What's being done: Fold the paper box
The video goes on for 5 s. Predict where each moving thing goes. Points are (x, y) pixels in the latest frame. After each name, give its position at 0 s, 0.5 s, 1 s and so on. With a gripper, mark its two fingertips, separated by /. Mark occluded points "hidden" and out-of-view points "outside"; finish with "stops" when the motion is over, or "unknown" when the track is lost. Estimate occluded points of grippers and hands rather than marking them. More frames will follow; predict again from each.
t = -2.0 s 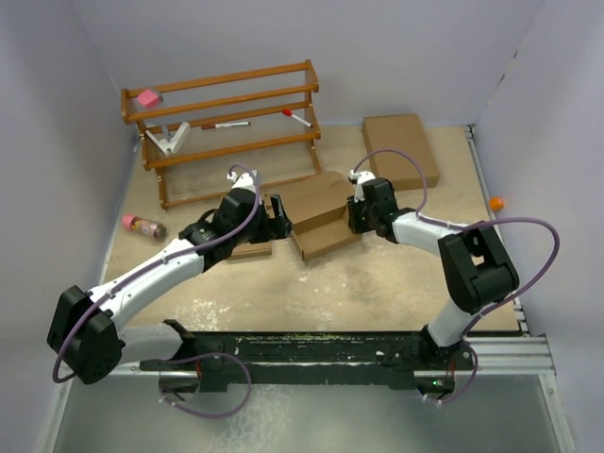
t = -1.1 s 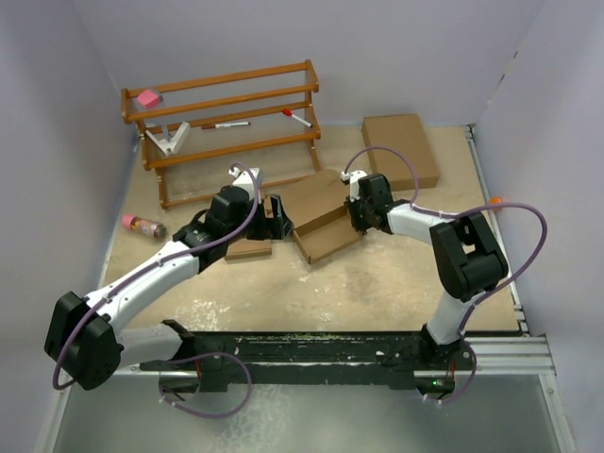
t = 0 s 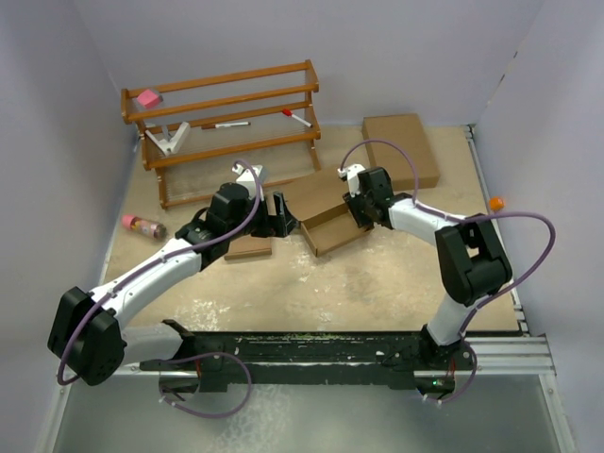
robot's left gripper: (271, 220)/(297, 222) (272, 222)/(298, 224) (272, 222)/(298, 225) (276, 219)/(300, 219) (275, 217)/(299, 218) (275, 199)/(300, 204) (268, 202)/(293, 210) (265, 209)/(290, 217) (267, 214)/(292, 221) stops
robot's right gripper: (358, 218)/(367, 212) (368, 217)/(368, 216) (366, 218)/(371, 215) (360, 221)/(370, 213) (356, 220)/(375, 204) (377, 203)/(401, 182) (429, 202)/(451, 177) (503, 207)/(505, 177) (505, 208)/(501, 185) (498, 210)/(493, 190) (496, 206)/(494, 198)

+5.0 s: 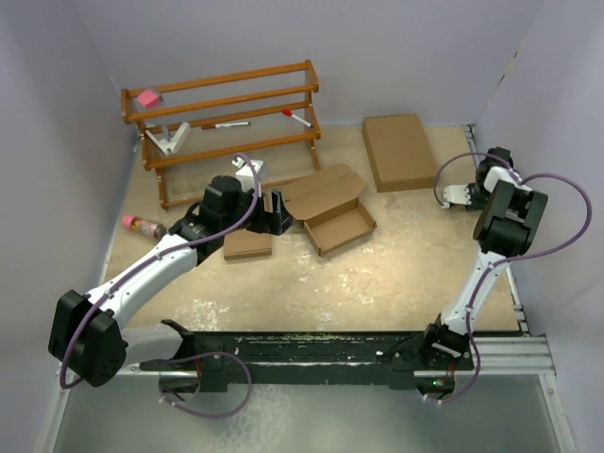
small orange cube: hidden hidden (431, 167) (360, 201) (340, 216) (340, 219) (341, 221) (341, 222) (341, 222) (342, 225) (344, 232)
robot's left gripper: (269, 214)/(294, 220) (268, 213)/(293, 218) (267, 214)/(291, 219) (264, 228)/(288, 230) (267, 226)/(290, 227) (270, 224)/(292, 224) (267, 213)/(288, 211) (270, 217)/(285, 207) (278, 215)/(287, 209) (287, 207)/(288, 206) (289, 207)/(289, 207)
robot's right gripper: (496, 206)/(494, 198) (498, 189)/(498, 180) (424, 170)/(430, 163) (350, 213)/(354, 207) (338, 218)/(342, 212) (336, 228)/(346, 213) (333, 189)/(349, 163) (354, 185)/(369, 176) (353, 183)/(368, 175) (357, 186)/(371, 179) (364, 189)/(377, 182)

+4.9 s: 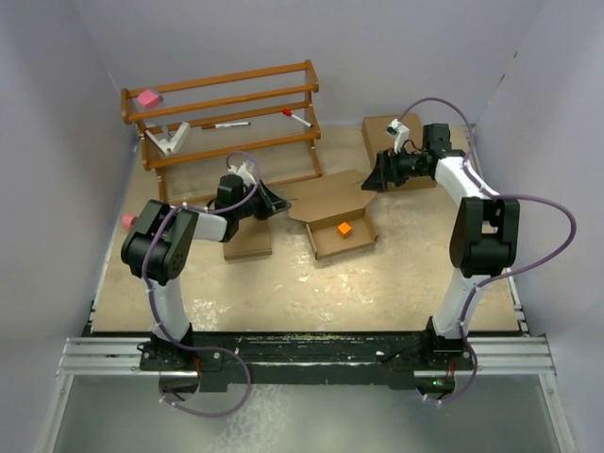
brown cardboard box with hinged lid: (334, 214) (338, 222) (340, 227) (340, 227) (340, 228) (341, 230) (341, 230) (339, 224) stops
small orange cube: (344, 229) (344, 241) (344, 248) (344, 249) (345, 250) (347, 251) (347, 251) (343, 244) (339, 239) stops
robot's left gripper: (289, 205)/(290, 205) (295, 209)/(295, 209) (296, 210)/(296, 210) (296, 210)/(296, 210) (296, 211)/(296, 211) (295, 211)/(297, 212) (299, 216)/(300, 216) (298, 210)/(298, 210) (295, 208)/(295, 208) (294, 213)/(294, 213) (294, 213)/(294, 213)
robot's right gripper: (362, 187)/(376, 180) (380, 192)/(394, 188) (380, 203)/(388, 200) (376, 209)/(379, 208) (376, 208)/(377, 207) (376, 208)/(376, 208) (376, 209)/(376, 209) (371, 201)/(372, 199) (381, 212)/(399, 197) (391, 219)/(396, 218) (377, 229)/(384, 231)

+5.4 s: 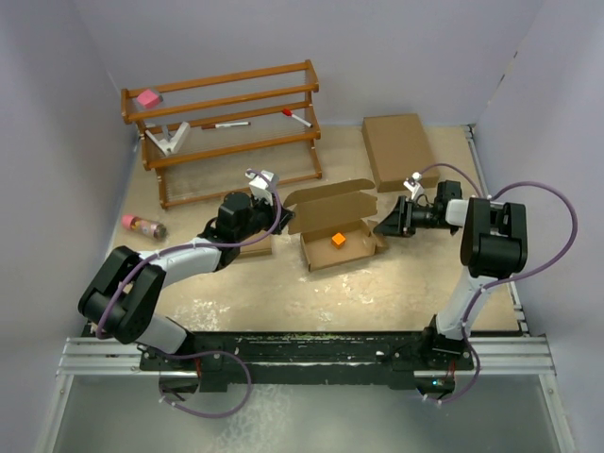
robot's left gripper: (294, 213)/(294, 213) (294, 214)/(294, 214) (295, 215)/(296, 215) (295, 217)/(295, 217) (289, 219)/(290, 219) (287, 221)/(287, 221) (287, 222)/(287, 222) (287, 224)/(287, 224) (287, 223)/(287, 223) (285, 223)/(286, 223) (286, 217)/(286, 217)
robot's right gripper: (374, 229)/(379, 232) (369, 231)/(373, 232) (366, 229)/(372, 227) (362, 232)/(368, 230) (357, 236)/(364, 233) (362, 233)/(363, 233) (362, 233)/(368, 229) (364, 230)/(364, 229) (360, 233)/(368, 227) (352, 238)/(369, 223) (366, 219)/(382, 202)

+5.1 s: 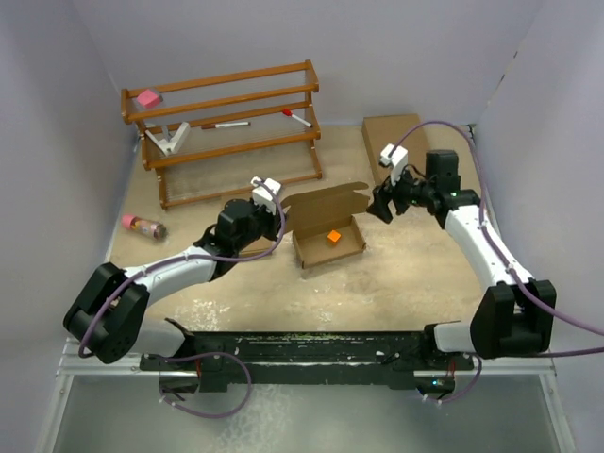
brown cardboard box with hinged lid: (327, 225) (326, 224) (327, 225) (327, 225) (327, 223) (326, 218) (323, 211) (321, 204) (321, 206) (319, 214) (320, 219)
small orange cube: (333, 237) (331, 235) (333, 235) (334, 235) (333, 234) (332, 231) (328, 225) (324, 219) (325, 218) (325, 221) (326, 223)
robot's left gripper: (287, 215)/(287, 215) (288, 211)/(288, 211) (290, 212)/(290, 212) (290, 213)/(290, 213) (289, 212)/(289, 212) (285, 203)/(286, 203) (283, 191)/(283, 191) (287, 195)/(287, 195) (290, 201)/(291, 201) (291, 213)/(291, 213) (290, 218)/(291, 218)
robot's right gripper: (369, 209)/(384, 190) (369, 213)/(376, 190) (369, 205)/(376, 190) (367, 207)/(372, 196) (364, 203)/(365, 201) (357, 196)/(357, 196) (349, 185)/(349, 185) (348, 184)/(348, 184) (347, 190)/(347, 190) (348, 200)/(349, 200) (347, 208)/(348, 208)

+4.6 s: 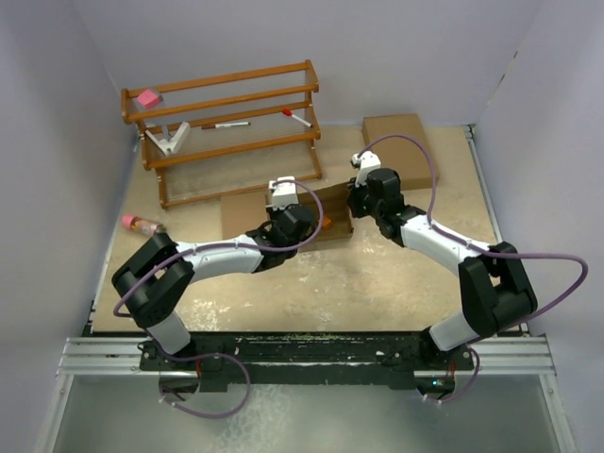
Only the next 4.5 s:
brown cardboard box with hinged lid: (319, 215) (321, 219) (322, 223) (323, 225) (323, 225) (323, 226) (323, 226) (322, 226) (321, 228) (323, 231)
robot's left gripper: (291, 214)/(291, 213) (291, 218)/(291, 218) (292, 223)/(292, 223) (292, 224)/(292, 224) (292, 225)/(293, 225) (293, 226)/(293, 226) (291, 226)/(298, 227) (282, 237)/(298, 246) (294, 224)/(308, 229) (297, 233)/(305, 235)
robot's right gripper: (348, 201)/(348, 200) (347, 209)/(348, 208) (349, 218)/(356, 215) (359, 238)/(374, 218) (346, 223)/(346, 188) (334, 220)/(332, 207) (337, 217)/(337, 215) (338, 227)/(338, 225) (341, 245)/(339, 236) (345, 252)/(342, 232)

